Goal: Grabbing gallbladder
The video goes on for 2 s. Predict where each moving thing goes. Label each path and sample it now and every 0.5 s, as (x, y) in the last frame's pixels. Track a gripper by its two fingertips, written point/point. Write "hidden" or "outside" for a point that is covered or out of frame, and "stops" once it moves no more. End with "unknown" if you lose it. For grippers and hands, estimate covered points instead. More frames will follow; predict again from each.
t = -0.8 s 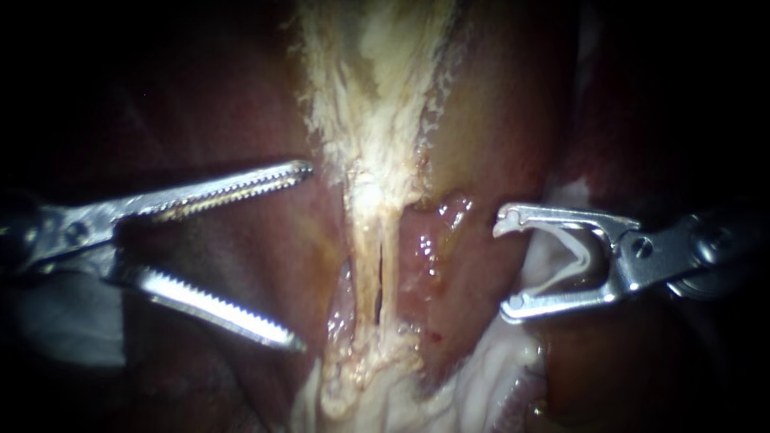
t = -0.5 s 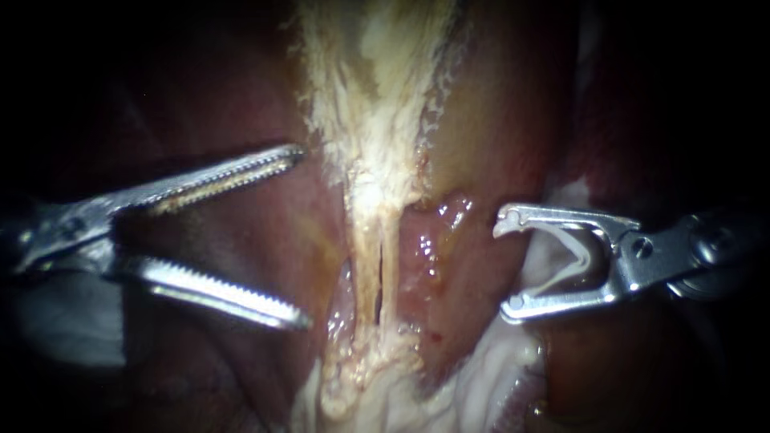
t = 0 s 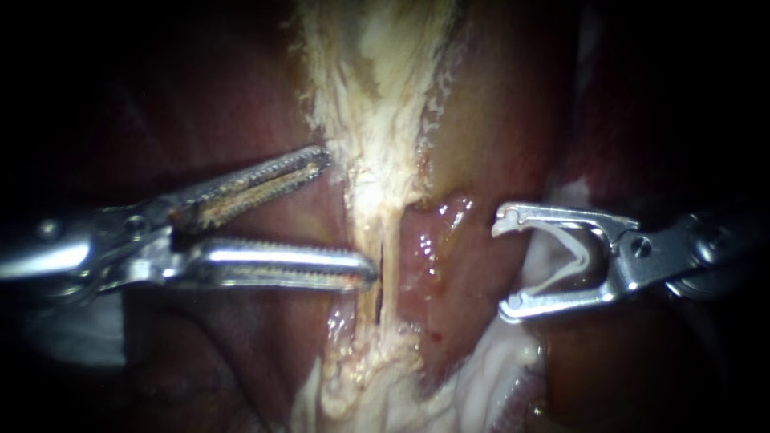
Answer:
left gripper: (330, 156)/(374, 273) (341, 133)/(395, 220) (350, 122)/(397, 177) (354, 133)/(373, 158) (357, 142)/(363, 156)

